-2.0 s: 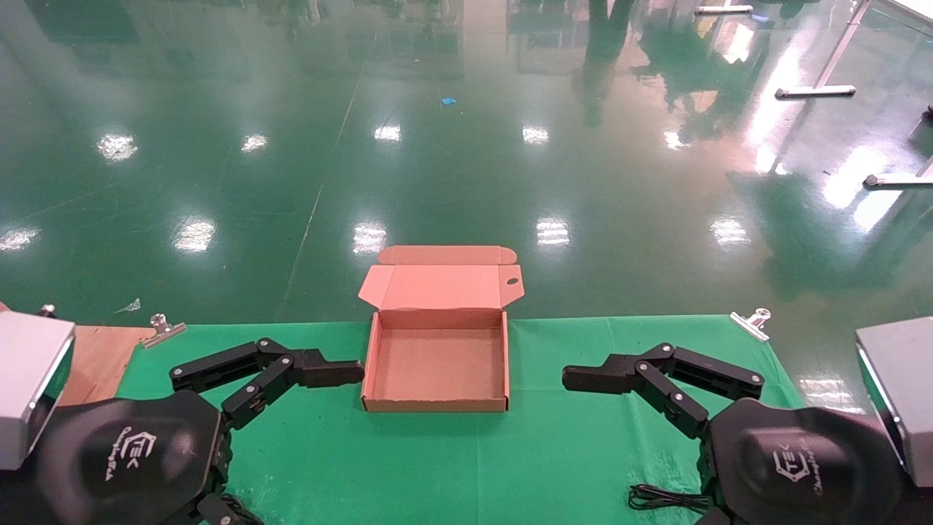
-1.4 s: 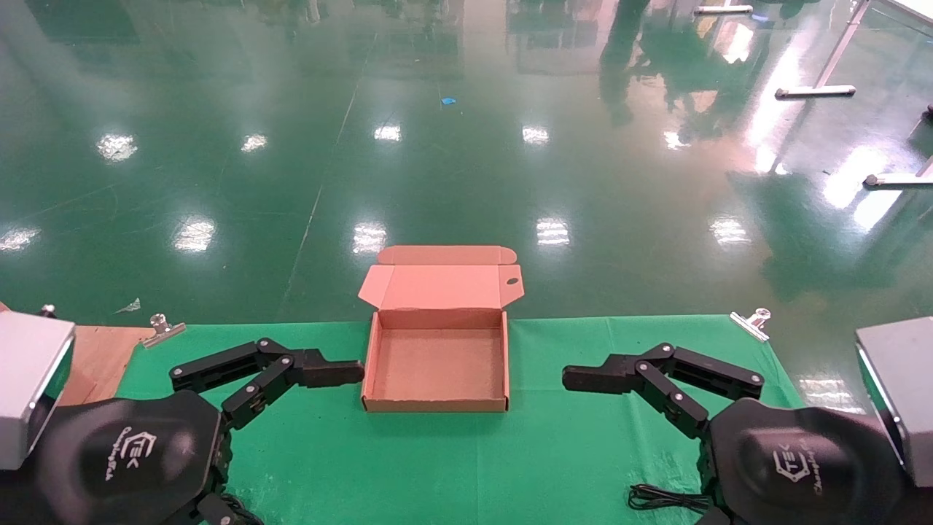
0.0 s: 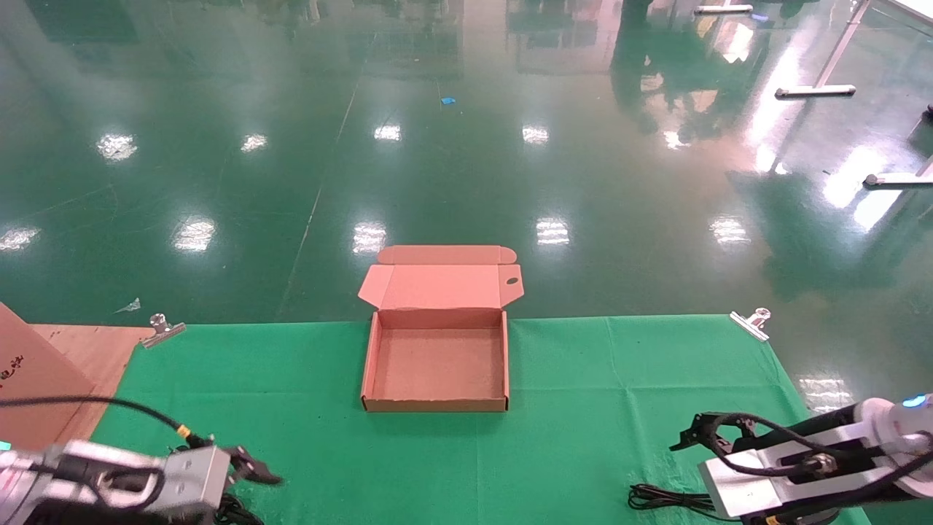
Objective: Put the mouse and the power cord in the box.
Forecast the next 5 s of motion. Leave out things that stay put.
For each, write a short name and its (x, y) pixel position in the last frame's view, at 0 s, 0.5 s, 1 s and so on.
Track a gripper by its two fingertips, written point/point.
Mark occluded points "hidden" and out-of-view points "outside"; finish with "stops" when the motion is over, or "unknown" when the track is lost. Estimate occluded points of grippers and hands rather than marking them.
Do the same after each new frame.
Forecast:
black wired mouse: (797, 505) (797, 505) (797, 505) (797, 505) (797, 505) (797, 505) (799, 505) (803, 505) (717, 452) (539, 332) (503, 305)
bundled black power cord: (227, 516) (227, 516) (227, 516) (227, 516) (227, 516) (227, 516) (224, 515) (226, 513) (241, 436) (292, 309) (348, 255)
robot's left gripper: outside/(296, 491) outside/(247, 483) outside/(233, 482) outside/(233, 482) outside/(233, 485) outside/(236, 496) outside/(233, 512) outside/(238, 512) (252, 467)/(257, 454) (303, 354)/(308, 342) (352, 284)/(357, 272)
robot's right gripper: (688, 518)/(663, 446) (703, 505)/(674, 444) (691, 497)/(663, 441) (684, 498)/(658, 443) (687, 508)/(660, 454) (683, 502)/(661, 458) (676, 495)/(664, 472) (676, 477)/(673, 471) (653, 400)/(651, 395) (572, 293)/(571, 288) (501, 244)/(500, 239)

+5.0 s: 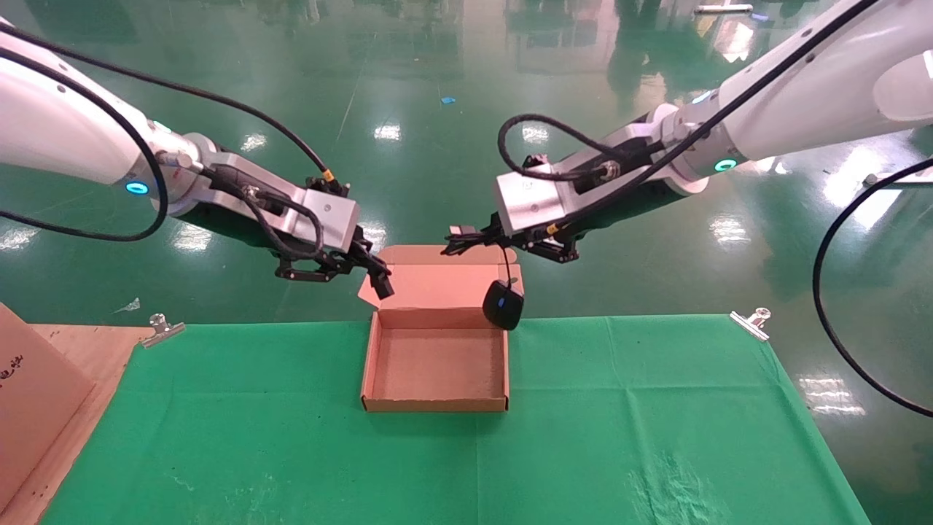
black wired mouse: (503, 305) (497, 319) (521, 342) (535, 353) (555, 357) (541, 362) (506, 357) (475, 351) (447, 297) (432, 323) (420, 370)
bundled black power cord: (348, 255) (352, 277) (388, 299) (437, 340) (449, 356) (445, 359) (450, 360) (449, 382) stops
robot's left gripper: (352, 284)/(357, 272) (361, 293)/(366, 282) (394, 309)/(397, 299) (445, 340)/(444, 330) (457, 358)/(456, 347) (459, 362)/(457, 343) (437, 353)/(432, 316) (386, 337)/(378, 289) (341, 341)/(334, 285) (317, 363)/(311, 301) (316, 370)/(311, 308)
robot's right gripper: (501, 244)/(500, 239) (487, 251)/(486, 246) (507, 267)/(506, 262) (533, 287)/(532, 282) (546, 293)/(544, 289) (534, 294)/(533, 290) (499, 295)/(497, 291) (465, 294)/(464, 290) (431, 260)/(429, 256) (416, 296)/(414, 292) (428, 332)/(426, 329)

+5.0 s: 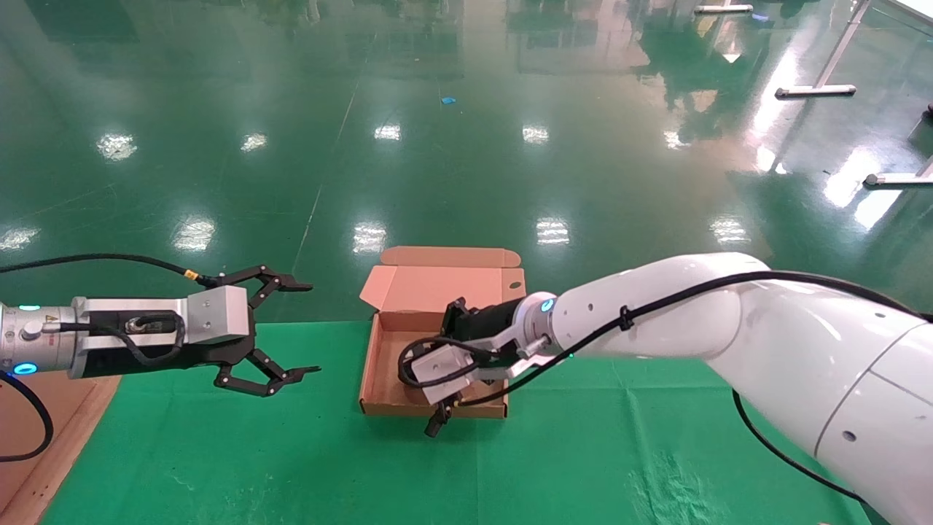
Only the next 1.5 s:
robot's left gripper: (316, 370)/(311, 308) (316, 370)/(311, 308) (332, 371)/(324, 308) (361, 375)/(346, 307)
robot's right gripper: (428, 332)/(426, 329) (431, 341)/(427, 332) (433, 365)/(423, 337) (424, 419)/(425, 362)

